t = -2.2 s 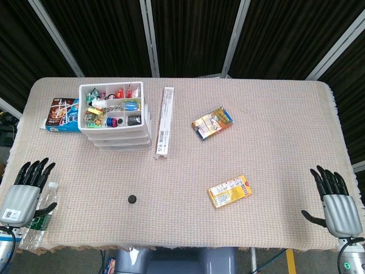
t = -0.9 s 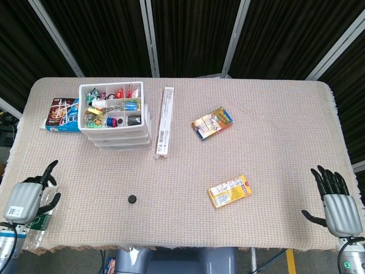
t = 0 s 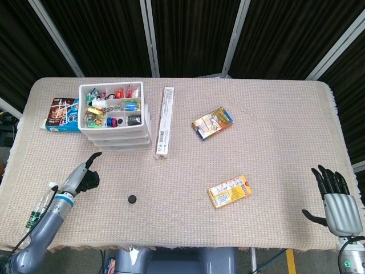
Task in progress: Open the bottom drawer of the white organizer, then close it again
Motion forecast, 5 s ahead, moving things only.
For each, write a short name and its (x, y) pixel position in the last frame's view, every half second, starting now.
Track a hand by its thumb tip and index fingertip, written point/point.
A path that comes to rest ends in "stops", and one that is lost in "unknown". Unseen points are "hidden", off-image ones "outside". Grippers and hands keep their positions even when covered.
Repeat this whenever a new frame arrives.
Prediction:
clear plastic drawer: (119, 132) (119, 132) (119, 132) (119, 132) (120, 132) (120, 132) (120, 136) (120, 140) stops
left robot hand: (96, 175)/(101, 153) (106, 177)/(113, 147) (113, 180)/(121, 145) (118, 179)/(126, 144) (122, 176)/(129, 143) (123, 175)/(132, 143) (122, 178)/(132, 147) (118, 185)/(130, 153) (115, 183)/(126, 156) (106, 169)/(116, 147) (103, 162)/(111, 142)

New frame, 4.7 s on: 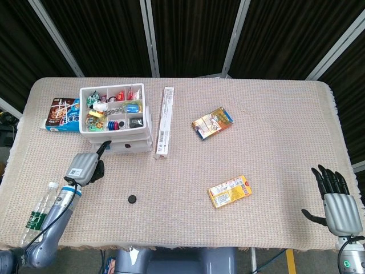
clear plastic drawer: (120, 142) (119, 141) (119, 141) (120, 142) (120, 143) (120, 150) (119, 160) stops
left robot hand: (102, 163)/(111, 142) (103, 160)/(111, 142) (103, 160)/(111, 142) (103, 161)/(112, 146) (102, 162)/(111, 150) (104, 164)/(113, 161) (100, 174)/(109, 172) (103, 177)/(109, 160) (107, 198)/(119, 170) (115, 208)/(120, 193) (122, 203)/(127, 194)

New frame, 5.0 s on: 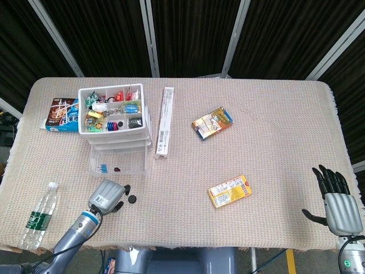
small black round cap: (132, 199) (132, 199) (132, 199) (132, 199) (132, 199) (132, 200) (135, 197) (137, 181) (123, 164) stops
left robot hand: (122, 203)/(127, 194) (127, 204)/(132, 195) (128, 203)/(133, 195) (129, 203)/(135, 191) (128, 203)/(133, 192) (128, 204)/(133, 195) (131, 200)/(136, 192) (133, 184)/(136, 176) (120, 168)/(122, 159) (111, 160)/(115, 149) (112, 164)/(119, 151)

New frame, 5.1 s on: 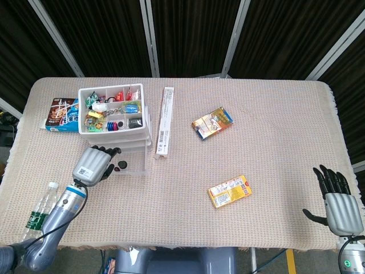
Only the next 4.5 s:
clear plastic drawer: (119, 160) (119, 160) (119, 160) (120, 158) (119, 153) (118, 147) (115, 140) (114, 134) stops
small black round cap: (123, 164) (123, 164) (123, 164) (124, 163) (123, 157) (122, 149) (119, 143) hidden hidden hidden
left robot hand: (113, 166)/(120, 152) (120, 186)/(127, 174) (119, 201)/(128, 191) (122, 194)/(129, 183) (120, 186)/(126, 176) (117, 177)/(122, 167) (115, 167)/(119, 158) (115, 161)/(118, 152) (116, 157)/(117, 149) (99, 172)/(107, 151)

